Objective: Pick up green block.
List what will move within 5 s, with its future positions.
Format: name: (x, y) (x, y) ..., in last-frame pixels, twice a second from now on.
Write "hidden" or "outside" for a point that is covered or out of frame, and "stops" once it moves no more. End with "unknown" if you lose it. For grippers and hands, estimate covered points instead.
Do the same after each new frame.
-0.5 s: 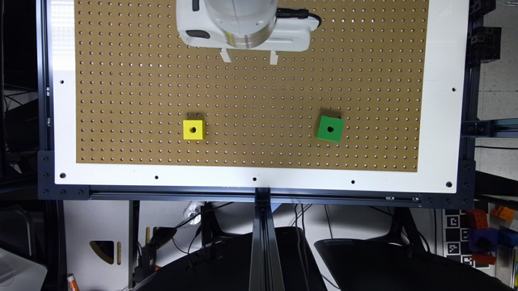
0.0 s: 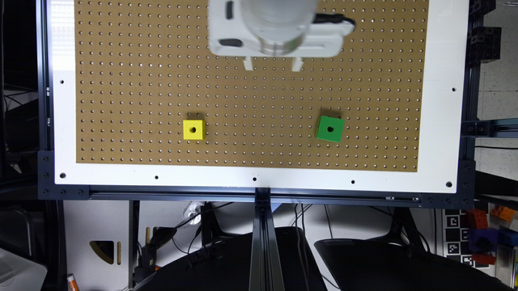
gripper: (272, 64) (308, 107) (332, 112) (343, 118) (333, 121) (338, 129) (337, 128) (334, 130) (330, 130) (326, 130) (326, 130)

